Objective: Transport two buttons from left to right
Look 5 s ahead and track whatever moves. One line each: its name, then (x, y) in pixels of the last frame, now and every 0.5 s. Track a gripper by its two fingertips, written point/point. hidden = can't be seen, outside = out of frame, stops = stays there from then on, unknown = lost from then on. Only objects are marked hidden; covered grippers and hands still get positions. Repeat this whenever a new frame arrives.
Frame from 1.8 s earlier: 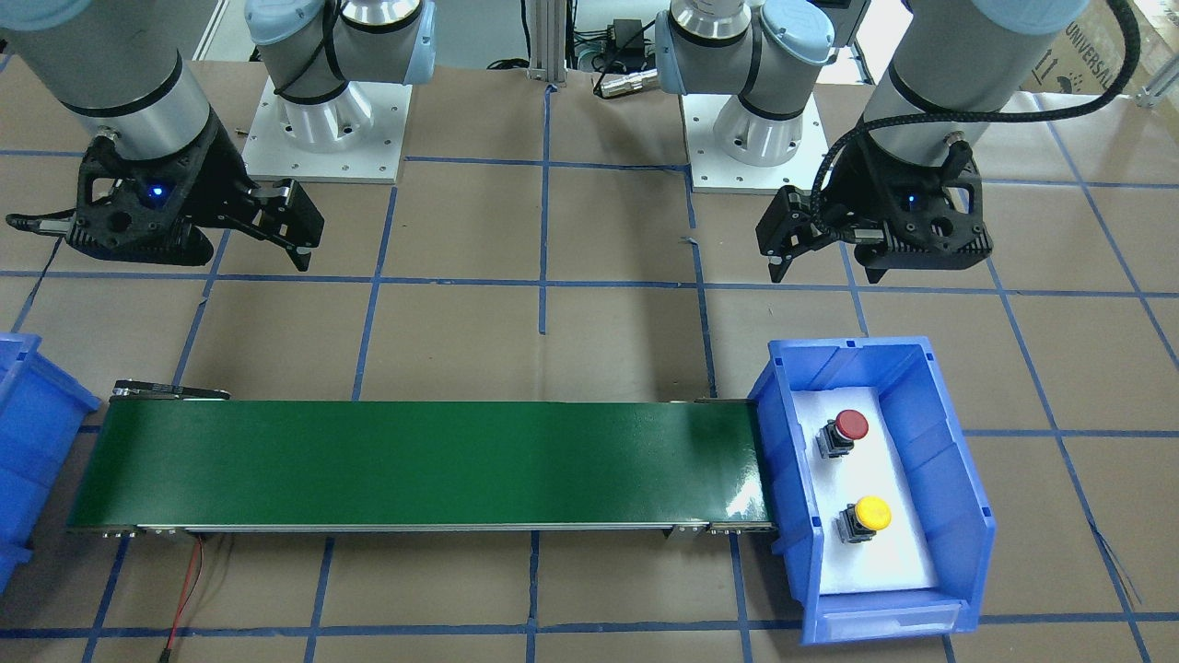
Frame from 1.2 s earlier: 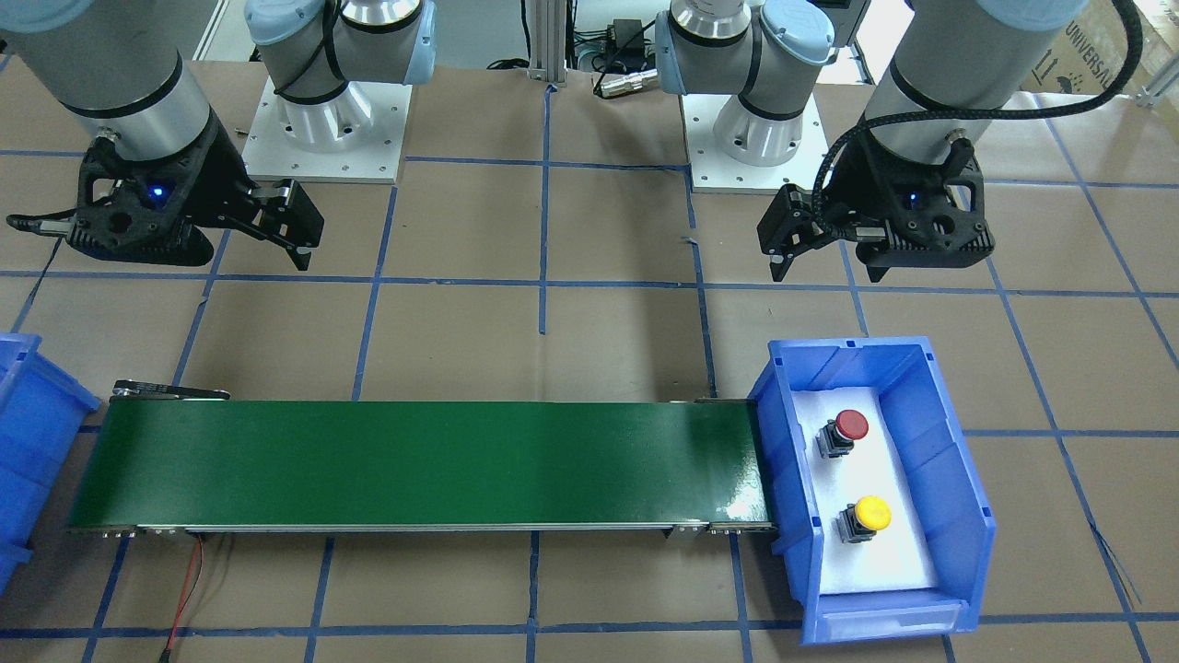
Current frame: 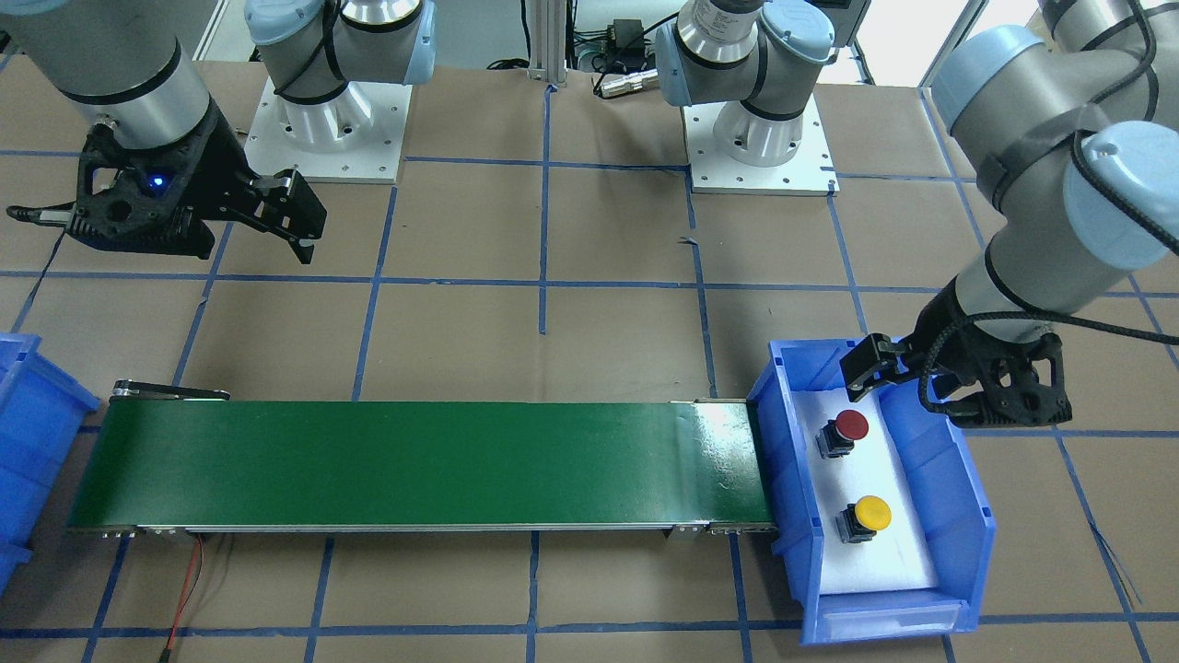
red push button: (844, 433) (844, 433) (844, 433) (844, 433) (848, 428) (853, 423) (845, 423) (799, 437) (752, 450) (715, 457) (684, 460)
robot's left gripper: (930, 398)/(851, 400) (926, 422)/(855, 426) (896, 441)/(828, 443) (882, 449)/(816, 450) (861, 454)/(818, 455) (854, 452)/(830, 452) (880, 437)/(854, 437) (863, 423)/(834, 422) (772, 452)/(743, 451) (711, 469)/(682, 466) (701, 472)/(672, 469)
robot's right gripper: (292, 252)/(195, 244) (292, 251)/(195, 243) (292, 250)/(195, 243) (291, 251)/(193, 243) (277, 250)/(177, 241) (269, 232)/(165, 223) (256, 245)/(150, 235) (260, 253)/(154, 243) stops

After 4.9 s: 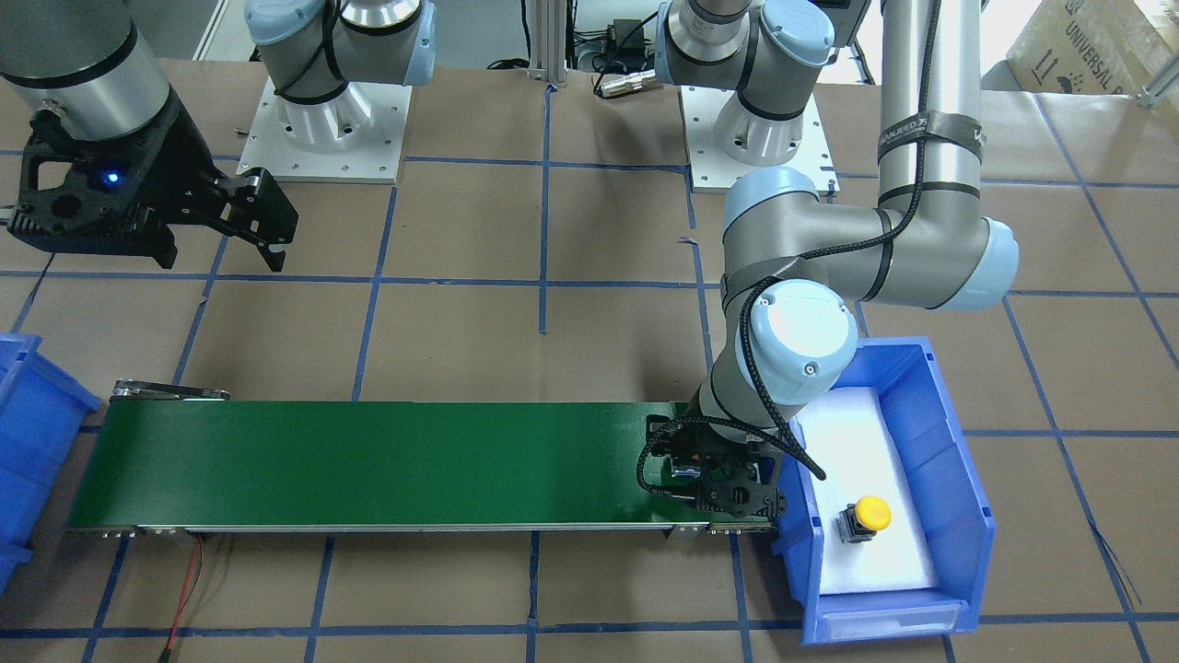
red push button: (685, 460) (674, 458) (663, 456) (651, 455) (640, 455) (628, 455) (616, 455) (603, 455) (591, 455) (579, 455) (568, 455)
yellow push button: (866, 519) (866, 519) (866, 519) (866, 519) (866, 519) (866, 519) (869, 516) (879, 501) (860, 472) (792, 430) (763, 442)
robot's left gripper: (701, 472)/(673, 469) (717, 475)/(662, 470) (786, 481)/(703, 478) (926, 505)/(850, 516) (921, 524)/(850, 537) (895, 523)/(829, 535) (879, 522)/(833, 531) (875, 524)/(850, 528) (881, 468)/(854, 472) (780, 425)/(751, 426) (692, 429)/(664, 429)
robot's right gripper: (261, 257)/(156, 251) (259, 258)/(154, 251) (259, 259)/(154, 252) (258, 258)/(152, 253) (249, 248)/(138, 266) (241, 260)/(146, 312) (233, 277)/(170, 351) (228, 337)/(190, 417) (208, 382)/(181, 462) (205, 399)/(178, 476) (205, 400)/(180, 477)

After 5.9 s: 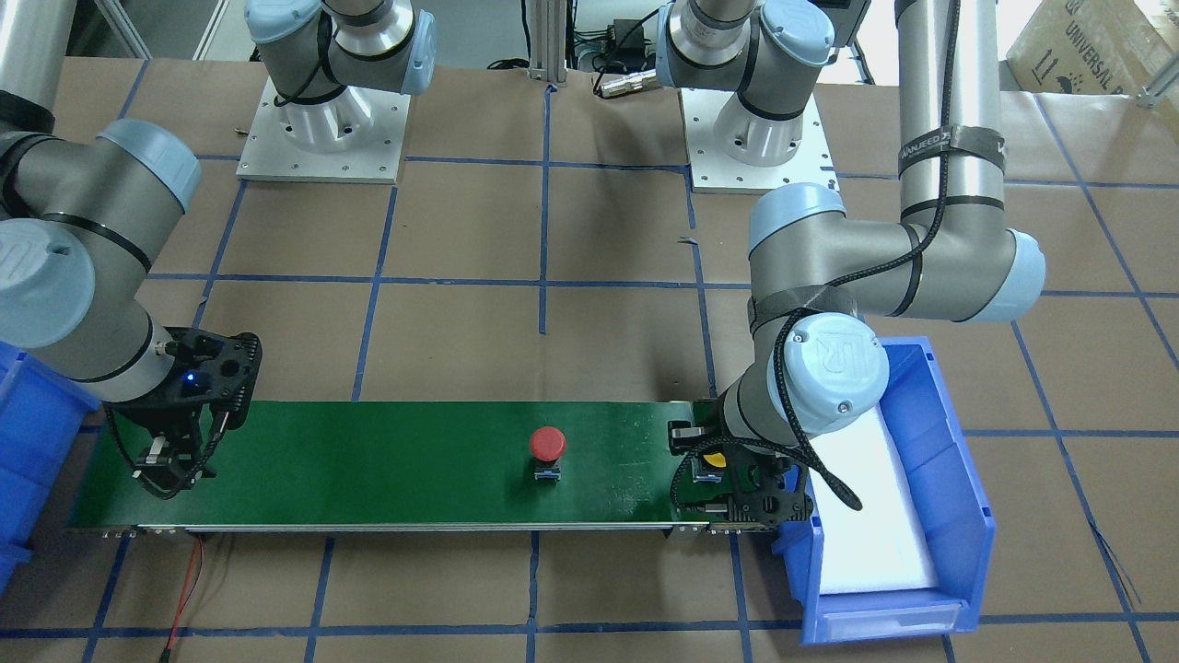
red push button: (547, 455) (536, 455) (525, 455) (512, 455) (500, 455) (489, 455) (477, 455) (466, 455) (454, 455) (443, 455) (429, 455)
yellow push button: (711, 462) (701, 460) (691, 457) (679, 457) (667, 457) (656, 457) (645, 457) (633, 457) (622, 457) (610, 457) (597, 457)
robot's left gripper: (718, 461)/(691, 461) (718, 460)/(679, 460) (753, 450)/(676, 449) (837, 359)/(748, 361) (908, 229)/(813, 228) (898, 262)/(806, 262) (899, 266)/(808, 265) stops

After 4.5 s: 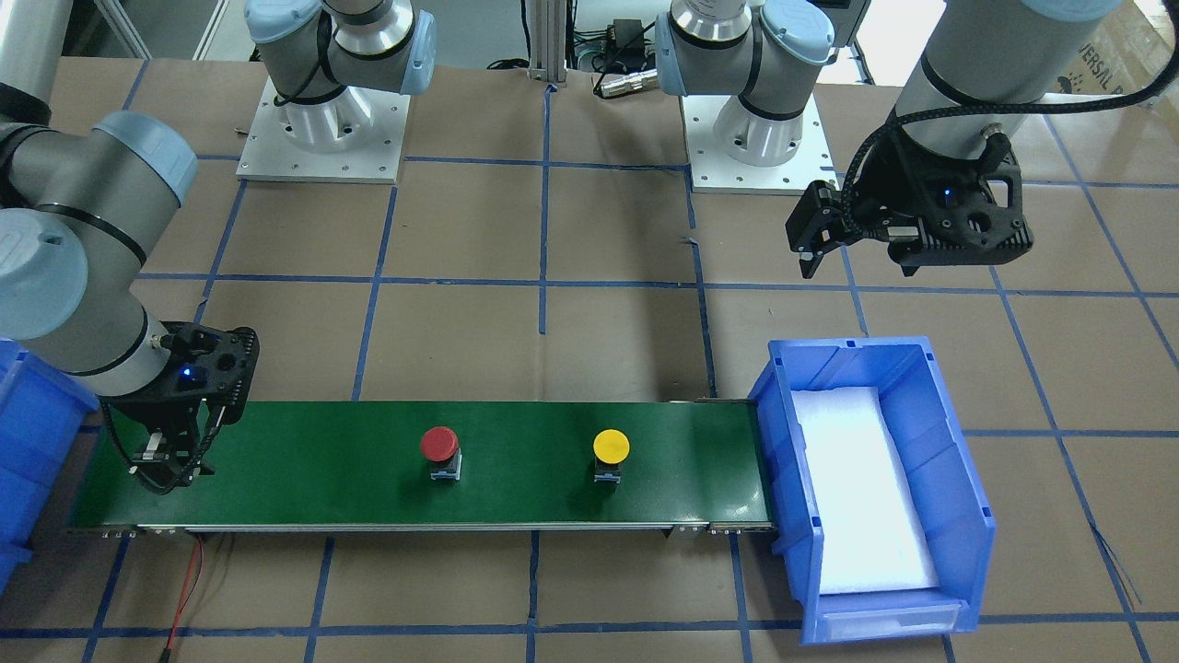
red push button: (442, 455) (429, 455) (419, 455) (411, 455) (397, 455) (384, 455) (371, 455) (359, 455) (347, 455) (334, 455) (320, 455)
yellow push button: (610, 457) (596, 457) (586, 457) (579, 457) (566, 457) (553, 457) (540, 457) (528, 457) (516, 457) (504, 457) (492, 457)
robot's right gripper: (202, 396)/(176, 472) (201, 395)/(177, 472) (202, 396)/(179, 472) (203, 401)/(179, 478) (206, 409)/(184, 484) (209, 409)/(185, 486) (210, 409)/(187, 485) (214, 409)/(192, 485) (219, 410)/(198, 485) stops

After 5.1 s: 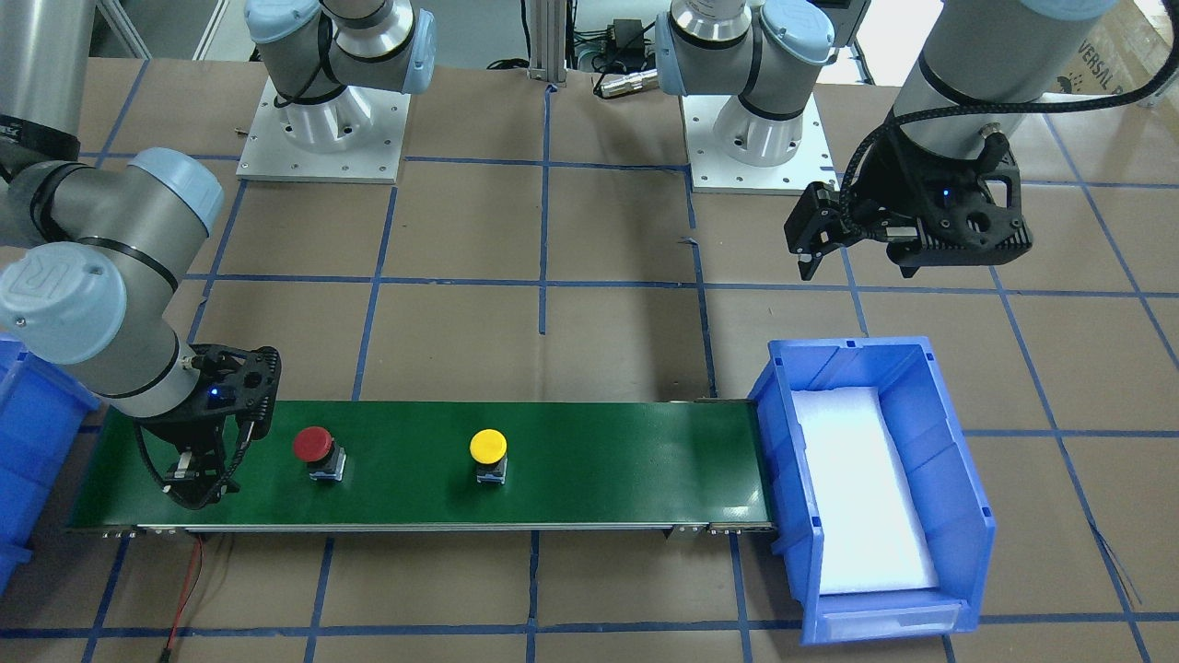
red push button: (319, 455) (306, 455) (293, 455) (281, 455) (269, 455) (257, 455) (245, 454) (233, 453) (223, 453) hidden hidden
yellow push button: (490, 457) (477, 457) (464, 457) (451, 457) (438, 457) (425, 457) (412, 457) (399, 457) (386, 457) (373, 458) (360, 458)
robot's right gripper: (222, 418)/(202, 492) (223, 417)/(202, 491) (222, 417)/(201, 491) (221, 417)/(199, 492) (222, 417)/(198, 491) (222, 417)/(198, 491) (223, 418)/(200, 492) (220, 427)/(201, 487) (189, 448)/(176, 483) (39, 441)/(14, 481) outside

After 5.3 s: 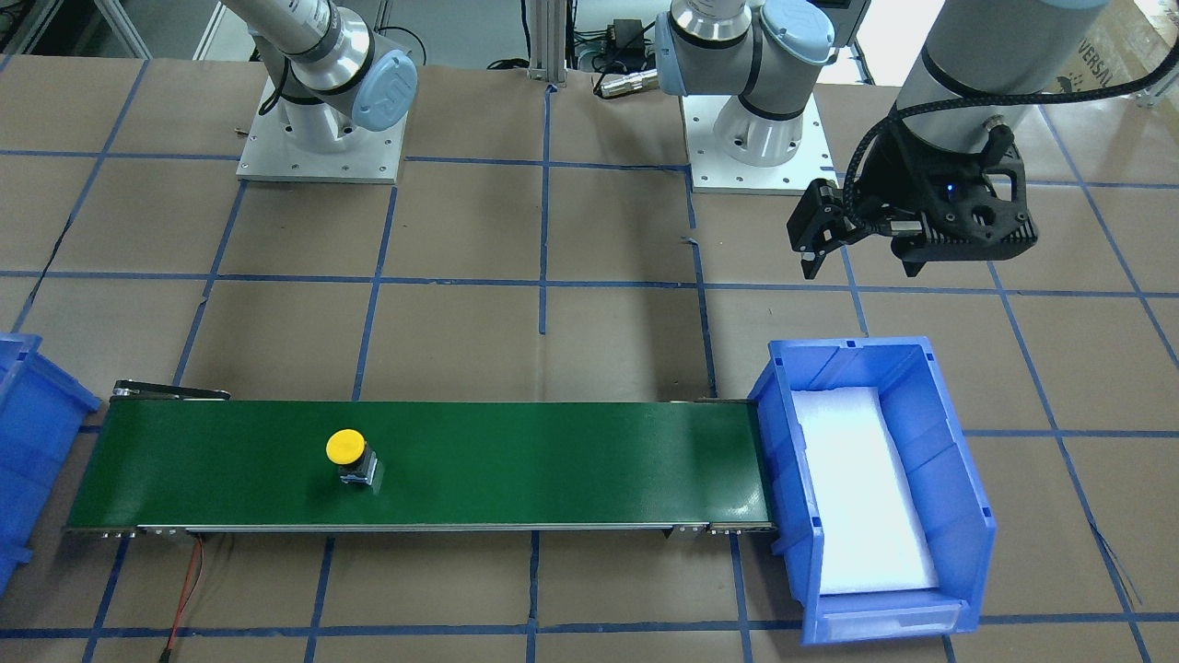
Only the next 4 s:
yellow push button: (352, 459) (339, 459) (327, 459) (314, 459) (301, 459) (289, 459) (276, 459) (262, 459) (248, 459)
robot's right gripper: outside outside outside outside outside (8, 390)/outside (114, 414)/(76, 492) (156, 416)/(122, 493) (165, 423)/(132, 499)

